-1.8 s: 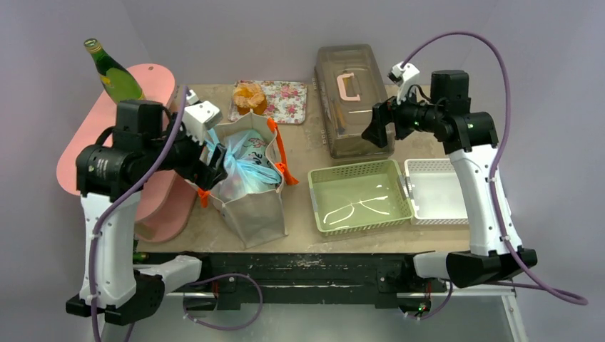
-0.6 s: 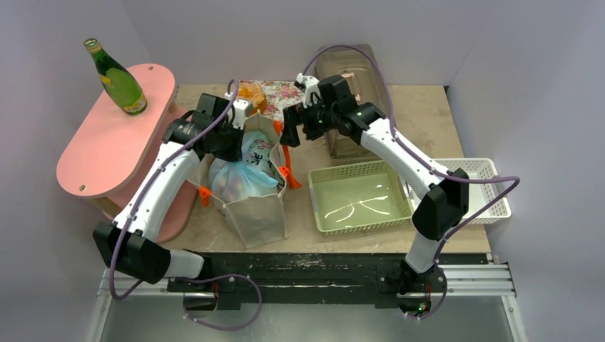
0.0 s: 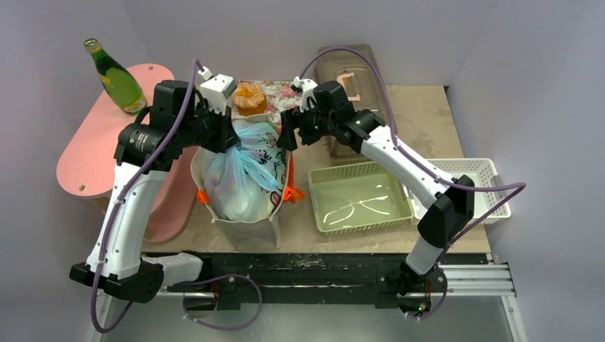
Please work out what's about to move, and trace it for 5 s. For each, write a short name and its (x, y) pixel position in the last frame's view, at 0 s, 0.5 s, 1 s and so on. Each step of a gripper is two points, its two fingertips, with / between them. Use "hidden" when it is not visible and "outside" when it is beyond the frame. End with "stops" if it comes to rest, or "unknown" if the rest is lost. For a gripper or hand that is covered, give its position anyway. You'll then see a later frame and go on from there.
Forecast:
beige tote bag with orange handles: (245, 185) (245, 187) (264, 143) (283, 98) (356, 74) (467, 65) (430, 84) (432, 91) (435, 96) (440, 96) (441, 95)
light blue plastic bag: (244, 171) (240, 151) (212, 133) (184, 115) (197, 117) (240, 134) (243, 175) (246, 180) (250, 185) stops
robot's left gripper: (238, 138)/(239, 139) (225, 116)/(226, 117) (182, 85)/(184, 86) (136, 58)/(138, 58) (163, 57)/(165, 57) (222, 96)/(224, 97) (234, 141)/(236, 141) (239, 154)/(240, 155) (248, 153)/(249, 153) (225, 144)/(248, 159) (226, 173)/(241, 197)
robot's right gripper: (279, 143)/(298, 134) (279, 144)/(299, 135) (281, 143)/(282, 142) (299, 83)/(301, 82) outside outside (467, 39)/(470, 39) (467, 41)/(477, 43) (438, 36)/(475, 33) (316, 104)/(333, 81) (258, 170)/(263, 148)

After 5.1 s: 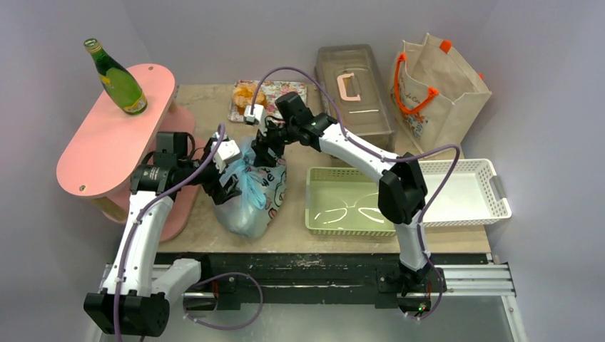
light blue plastic bag: (250, 187) (250, 184) (253, 185) (256, 184) (255, 184) (255, 185) (266, 167) (266, 166) (266, 168) (269, 172) (271, 176)
robot's left gripper: (229, 166)/(242, 191) (232, 167)/(233, 168) (223, 180)/(224, 181) (227, 175)/(228, 176) (215, 178)/(215, 179) (218, 175)/(219, 176) (206, 171)/(207, 172) (247, 112)/(257, 137) (250, 146)/(251, 147) (227, 193)/(227, 194) (226, 215)/(224, 239)
robot's right gripper: (255, 163)/(259, 146) (272, 150)/(273, 149) (293, 152)/(301, 136) (261, 143)/(262, 138) (299, 112)/(300, 111) (256, 160)/(265, 132) (296, 113)/(297, 112) (279, 123)/(279, 122) (281, 112)/(282, 112) (290, 110)/(291, 109) (297, 137)/(297, 137)

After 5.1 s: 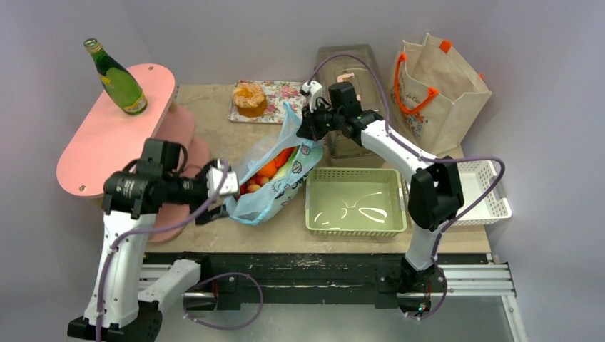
bunch of red lychees: (252, 184) hidden (253, 181) (252, 182) (251, 183) (250, 182) (250, 184) (252, 185) (254, 184) (255, 185) (262, 169)
napa cabbage: (285, 168) hidden hidden hidden hidden hidden (283, 185) (283, 185) (285, 185) (286, 186) (288, 180)
baguette: hidden (278, 147) (276, 151) (275, 153) (273, 154) (266, 159) (259, 165) (254, 166) (251, 168) (252, 170) (256, 165)
robot's left gripper: (228, 187)/(230, 213) (258, 170)/(261, 179) (251, 168)/(253, 170) (235, 166)/(253, 184) (223, 154)/(246, 167) (230, 165)/(231, 165) (230, 184)/(230, 184) (228, 169)/(229, 169) (229, 155)/(230, 155) (229, 158)/(230, 158) (229, 161)/(230, 161)
robot's right gripper: (297, 134)/(298, 134) (296, 118)/(297, 118) (297, 128)/(298, 127) (293, 125)/(305, 113) (264, 140)/(268, 129) (276, 214)/(275, 191) (269, 187)/(273, 168) (251, 176)/(255, 168) (237, 173)/(255, 162) (240, 172)/(241, 171) (239, 142)/(241, 141)

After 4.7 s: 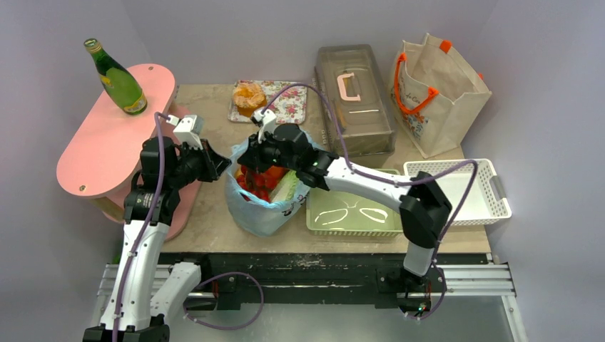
green plastic basket: (355, 200) (356, 201) (359, 203) (361, 206) (363, 208) stops
bunch of red lychees: (257, 180) (266, 159) (334, 119) (372, 139) (409, 160) (447, 181) (449, 187) (450, 192) stops
napa cabbage: (286, 183) (289, 178) (289, 174) (291, 173) (293, 171) (295, 170) hidden hidden hidden (289, 196) (286, 194)
baguette: (252, 168) (259, 163) (275, 157) (274, 158) (273, 159) (271, 161) (266, 166) (261, 170) (263, 168) (260, 172) (263, 168)
robot's left gripper: (230, 160)/(230, 160) (229, 161)/(229, 161) (231, 161)/(232, 161) (229, 159)/(230, 159) (202, 149)/(203, 149) (209, 149)/(210, 149) (232, 171)/(233, 171) (233, 176)/(234, 177) (216, 142)/(216, 143) (228, 185)/(229, 186) (229, 184)/(229, 185)
robot's right gripper: (239, 160)/(240, 159) (259, 122)/(261, 121) (339, 75)/(341, 75) (293, 149)/(295, 148) (348, 125)/(349, 123) (440, 146)/(445, 144) (365, 137)/(369, 133) (274, 172)/(276, 164) (285, 203)/(284, 172) (282, 183)/(285, 153) (293, 216)/(280, 192)

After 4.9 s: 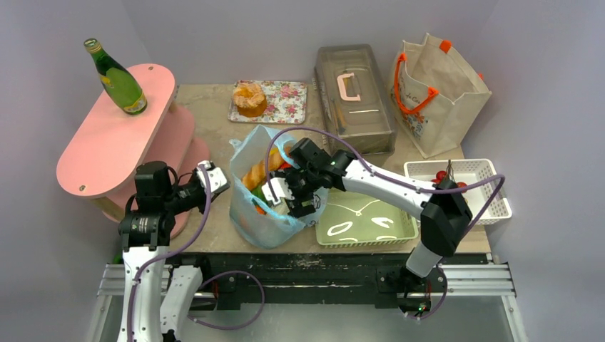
napa cabbage: (287, 197) (274, 174) (268, 140) (284, 120) (328, 153) (376, 205) stops
robot's left gripper: (229, 184)/(230, 185) (227, 181)/(228, 182) (221, 172)/(221, 172) (223, 166)/(223, 166) (222, 161)/(223, 162) (222, 157)/(223, 157) (223, 151)/(225, 153) (246, 147)/(254, 181) (241, 235)/(241, 241) (246, 194)/(249, 226) (226, 152)/(244, 173)
robot's right gripper: (292, 214)/(280, 187) (279, 198)/(274, 183) (281, 146)/(285, 126) (262, 88)/(270, 74) (353, 171)/(362, 150) (367, 217)/(372, 189) (308, 148)/(309, 146) (289, 156)/(291, 144) (294, 128)/(305, 111) (287, 170)/(289, 148) (281, 177)/(280, 158)

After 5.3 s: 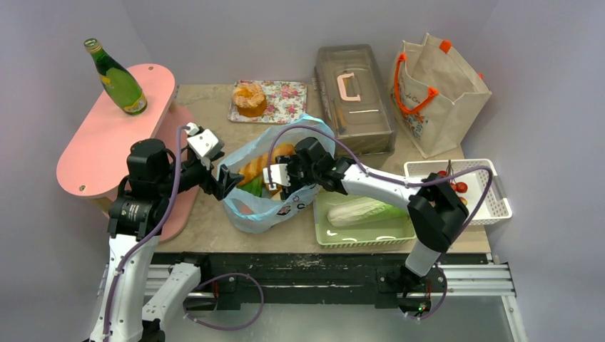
light blue plastic bag: (276, 176) (271, 171) (265, 168) (261, 168) (260, 172) (259, 172) (261, 173) (265, 176) (266, 181) (262, 181) (262, 177)
orange carrot: hidden hidden hidden (343, 142) (362, 185) (348, 197) stops
white radish: (280, 195) hidden hidden hidden hidden hidden hidden hidden (280, 192) hidden (262, 176)
baguette: (264, 163) (262, 160) (253, 153) (247, 152) (245, 159) (245, 160) (246, 162) (249, 162) (256, 157) stops
robot's left gripper: (226, 153)/(244, 174) (224, 153)/(243, 174) (223, 151)/(243, 170) (228, 148)/(247, 166) (202, 140)/(229, 148) (220, 154)/(234, 156) (237, 163)/(238, 164) (232, 180)/(233, 180) (232, 207)/(232, 207) (228, 213)/(228, 214) (214, 218)/(214, 219)
robot's right gripper: (286, 189)/(283, 167) (276, 166)/(275, 162) (270, 124)/(271, 117) (353, 152)/(356, 145) (353, 187)/(355, 180) (329, 172)/(338, 147) (258, 169)/(258, 166) (274, 192)/(275, 179) (286, 208)/(285, 181) (282, 206)/(278, 192) (284, 154)/(292, 136)

